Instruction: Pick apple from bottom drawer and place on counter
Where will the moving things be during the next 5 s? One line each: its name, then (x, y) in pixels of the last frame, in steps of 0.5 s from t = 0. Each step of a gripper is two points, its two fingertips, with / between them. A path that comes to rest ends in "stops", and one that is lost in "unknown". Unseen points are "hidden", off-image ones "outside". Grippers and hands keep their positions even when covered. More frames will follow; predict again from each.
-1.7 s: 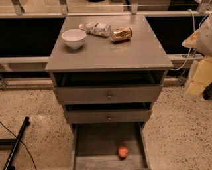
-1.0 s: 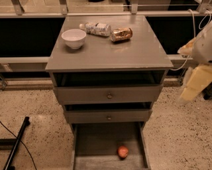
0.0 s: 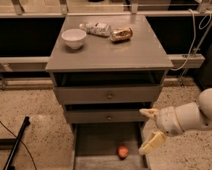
robot gripper: (140, 111)/(140, 154) (135, 117)/(133, 158) (131, 123)/(127, 163) (132, 127)/(129, 165) (141, 127)/(134, 161) (140, 131)/(134, 163) (135, 132)/(132, 162) (128, 134)/(128, 163) (121, 137)/(124, 166) (122, 139)/(123, 166) (122, 141)/(122, 164)

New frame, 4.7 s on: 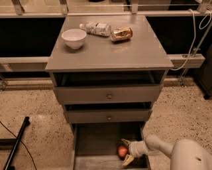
red apple: (123, 152) (123, 152) (122, 152) (122, 153) (123, 150) (123, 146) (126, 141) (124, 140) (123, 138) (120, 120) (117, 103)
robot gripper: (122, 139)/(123, 166) (122, 142)/(121, 163) (122, 144)/(119, 161) (121, 146)/(117, 159) (121, 142)/(119, 157) (120, 138)/(121, 155) (121, 133)/(125, 151) (118, 132)/(124, 150) (116, 130)/(123, 148) (111, 112)/(120, 133) (107, 93)/(117, 117)

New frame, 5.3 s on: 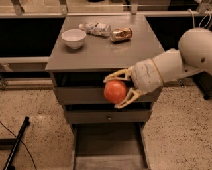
red apple: (115, 92) (114, 87) (114, 82) (116, 67) (120, 55) (119, 55) (117, 54) (117, 54) (121, 52) (125, 50) (127, 51)
robot gripper: (104, 81)/(115, 107) (104, 76)/(113, 102) (103, 71)/(112, 98) (109, 54)/(112, 82) (116, 43)/(113, 68) (115, 43)/(112, 66) (114, 44)/(110, 65) (115, 43)/(109, 63) (120, 42)/(113, 59) (125, 41)/(116, 55) (127, 43)/(118, 56)

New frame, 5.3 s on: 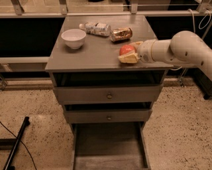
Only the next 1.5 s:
robot gripper: (128, 45)/(118, 57) (128, 45)/(118, 57) (128, 44)/(117, 59) (134, 41)/(117, 64)

